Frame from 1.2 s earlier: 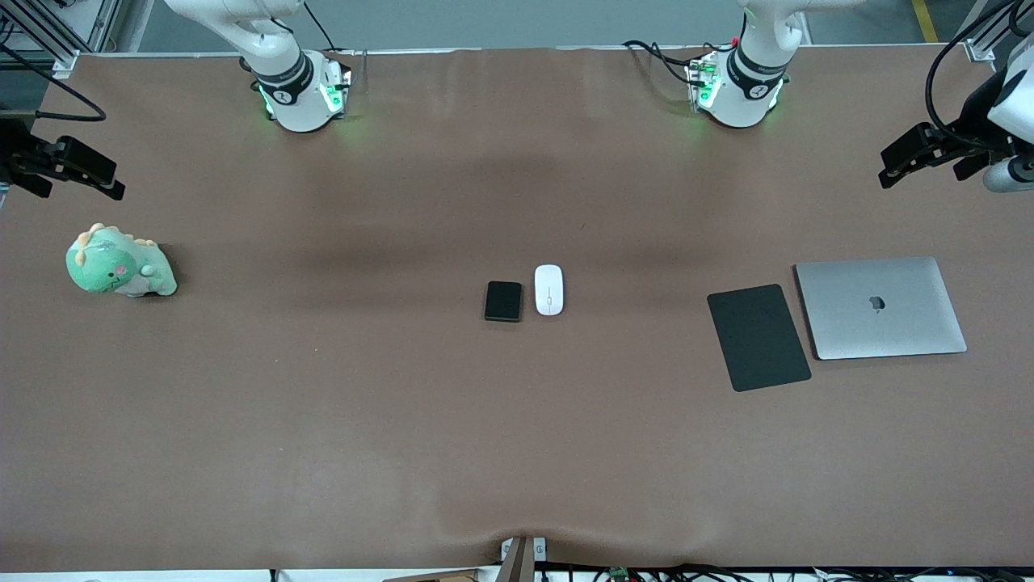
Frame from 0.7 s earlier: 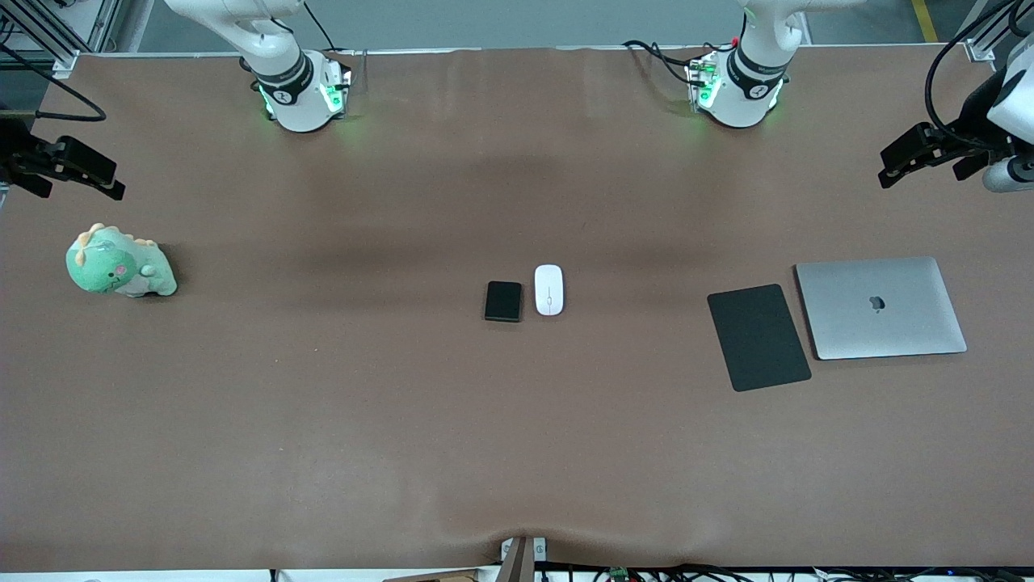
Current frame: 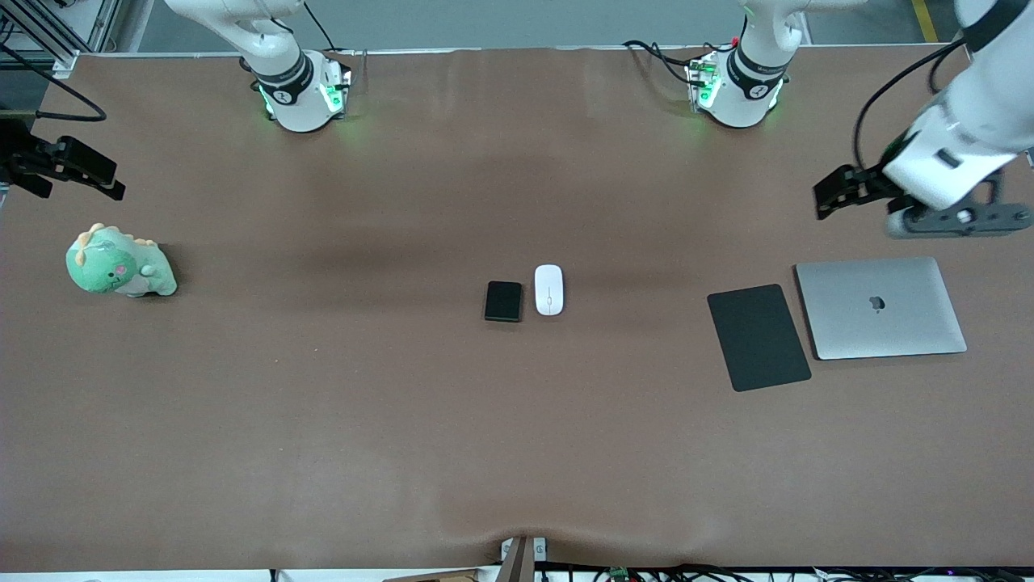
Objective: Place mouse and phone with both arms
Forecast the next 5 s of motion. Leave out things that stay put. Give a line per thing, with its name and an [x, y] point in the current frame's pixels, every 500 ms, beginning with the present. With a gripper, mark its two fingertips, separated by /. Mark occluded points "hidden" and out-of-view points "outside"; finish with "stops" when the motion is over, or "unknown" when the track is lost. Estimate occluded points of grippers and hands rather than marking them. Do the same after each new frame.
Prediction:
white computer mouse: [549, 289] [549, 289] [549, 289] [549, 289] hidden hidden hidden hidden [717, 338] [728, 340] [748, 344]
robot's left gripper: [821, 214]/[887, 212] [685, 251]/[741, 252] [586, 273]/[633, 268] [535, 281]/[578, 277] [532, 284]/[570, 282] [532, 286]/[567, 284] [539, 295]/[565, 294] [605, 326]/[635, 323] [672, 337]/[703, 334] [721, 338]/[752, 336] [733, 343]/[761, 340]
robot's right gripper: [54, 192]/[121, 194] [57, 193]/[124, 195] [113, 213]/[178, 210] [214, 264]/[272, 254] [276, 308]/[326, 298] [367, 305]/[416, 298] [433, 315]/[478, 315] [446, 314]/[489, 316] [475, 312]/[517, 314] stops

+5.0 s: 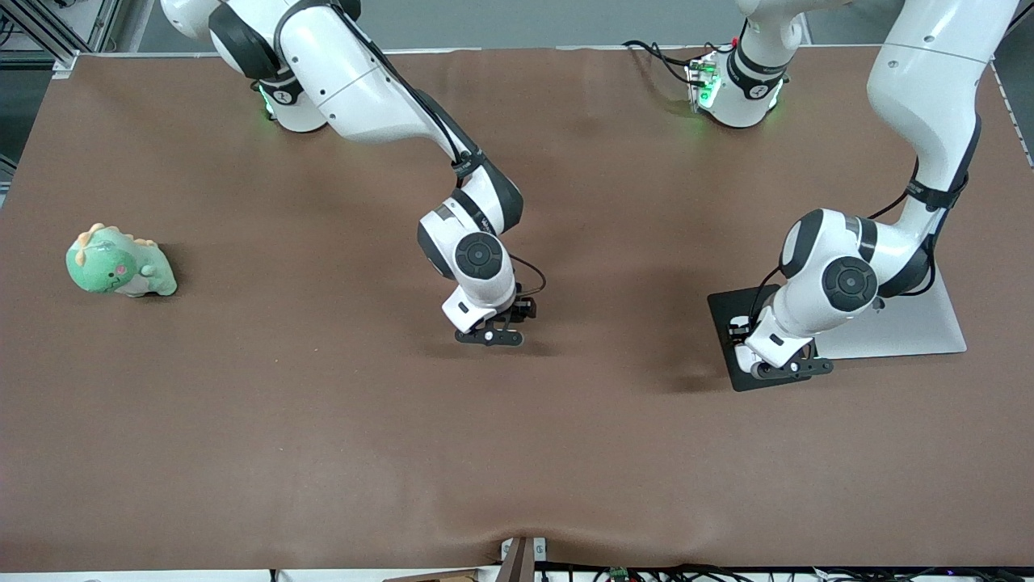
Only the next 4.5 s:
small black phone: [504, 301] [504, 301] [409, 310] [324, 315] [254, 314] [202, 312] [196, 305] stops
robot's left gripper: [733, 343]/[761, 340] [742, 342]/[769, 339] [740, 343]/[779, 339] [797, 357]/[848, 349] [857, 344]/[919, 330] [871, 286]/[942, 274] [865, 215]/[938, 209] [872, 198]/[944, 191] [881, 187]/[952, 180] [911, 172]/[983, 166]
robot's right gripper: [480, 315]/[521, 317] [487, 313]/[520, 314] [409, 331]/[446, 336] [277, 323]/[316, 324] [197, 313]/[233, 312] [185, 327]/[218, 325] [174, 313]/[205, 314] [168, 315]/[206, 315] [137, 330]/[184, 324] [109, 273]/[168, 268]

